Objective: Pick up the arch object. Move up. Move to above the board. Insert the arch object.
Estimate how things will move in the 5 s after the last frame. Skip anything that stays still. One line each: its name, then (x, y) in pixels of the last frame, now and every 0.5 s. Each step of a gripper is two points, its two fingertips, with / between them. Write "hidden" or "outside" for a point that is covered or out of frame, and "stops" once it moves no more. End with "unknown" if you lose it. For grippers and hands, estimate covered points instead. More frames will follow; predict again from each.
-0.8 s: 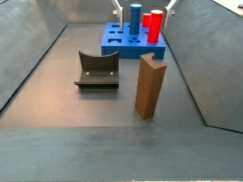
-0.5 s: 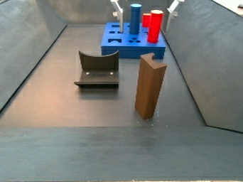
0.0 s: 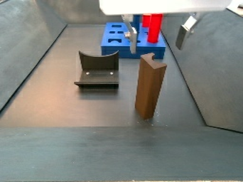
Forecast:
brown arch block: (150, 86) (150, 86) (151, 85) (151, 85) (152, 78) (152, 66) (148, 46) (144, 27) (143, 14) (140, 7) (137, 2)
gripper: (136, 51)/(176, 48) (132, 74)/(168, 68) (141, 75)/(157, 72) (141, 75)/(157, 72) (141, 76)/(158, 73) (144, 55)/(162, 53) (136, 27)/(156, 26) outside outside outside outside

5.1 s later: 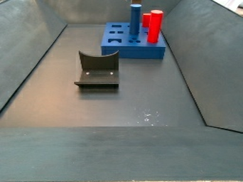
brown arch block: (136, 1) hidden hidden (121, 4) (122, 6) (122, 7) (121, 8) (120, 12) (118, 16) (115, 19) (115, 21)
gripper: outside outside outside outside outside outside outside outside outside/(118, 3) (115, 3)/(113, 6) (116, 3)/(114, 7)

